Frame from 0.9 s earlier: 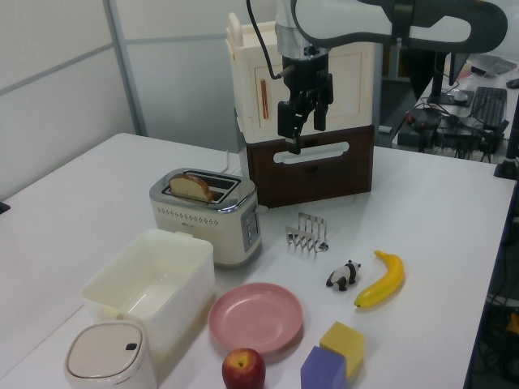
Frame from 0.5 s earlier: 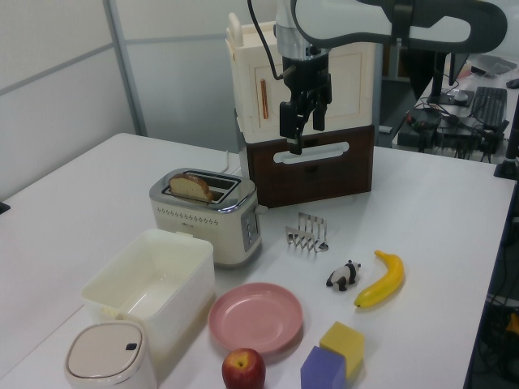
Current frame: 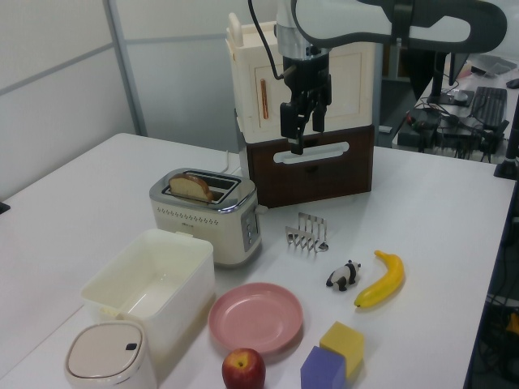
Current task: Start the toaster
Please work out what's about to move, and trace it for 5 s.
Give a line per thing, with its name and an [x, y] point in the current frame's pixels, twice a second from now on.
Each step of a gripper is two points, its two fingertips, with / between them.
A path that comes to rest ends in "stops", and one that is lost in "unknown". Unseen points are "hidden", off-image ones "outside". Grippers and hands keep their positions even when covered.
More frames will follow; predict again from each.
slice of bread: [191, 191] [191, 191] [191, 191] [191, 191] [191, 192] [192, 195] [193, 203] [194, 207] [195, 207] [191, 190] [191, 190]
toaster lever: [262, 209] [262, 209] [262, 209] [262, 209] [262, 210] [262, 214] [263, 223] [263, 229] [264, 229] [262, 209] [262, 209]
gripper: [317, 132]/[297, 152] [300, 150]/[300, 151] [274, 175]/[274, 176] [267, 196]/[267, 196] [264, 206]/[264, 206] [264, 208]/[264, 208] [263, 218]/[263, 219] [264, 224]/[263, 224] [264, 224]/[263, 224] [269, 189]/[269, 189] [291, 145]/[290, 145]

